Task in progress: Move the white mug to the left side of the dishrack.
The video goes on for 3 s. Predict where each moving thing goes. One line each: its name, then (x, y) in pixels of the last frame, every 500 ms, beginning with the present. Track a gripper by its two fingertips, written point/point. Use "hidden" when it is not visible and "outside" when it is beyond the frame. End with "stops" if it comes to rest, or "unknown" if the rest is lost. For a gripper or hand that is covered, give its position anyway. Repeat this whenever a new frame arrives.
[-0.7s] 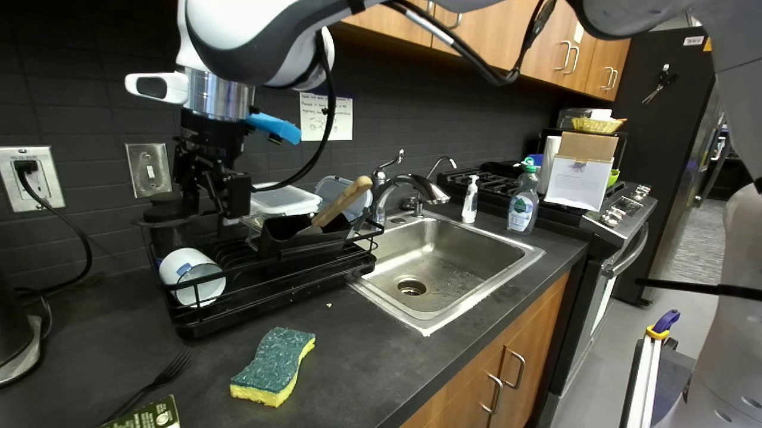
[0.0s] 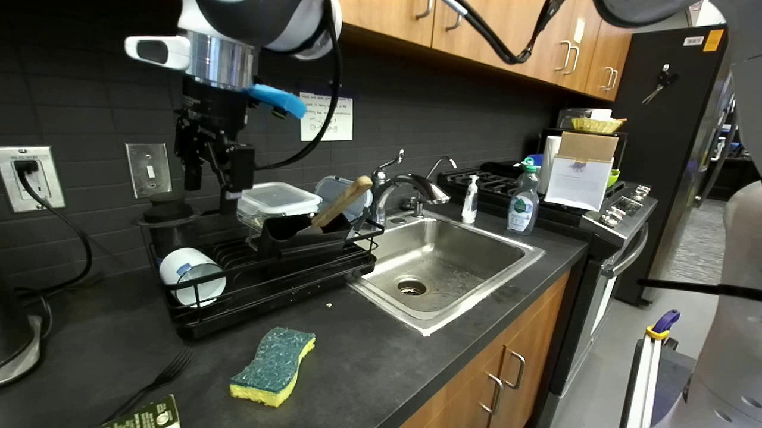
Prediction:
gripper: (194, 191)/(227, 213) (217, 166)/(246, 186) (267, 155)/(286, 171) (303, 152)/(314, 164) (318, 140)/(329, 151) (376, 130)/(382, 135) (416, 128)/(414, 128)

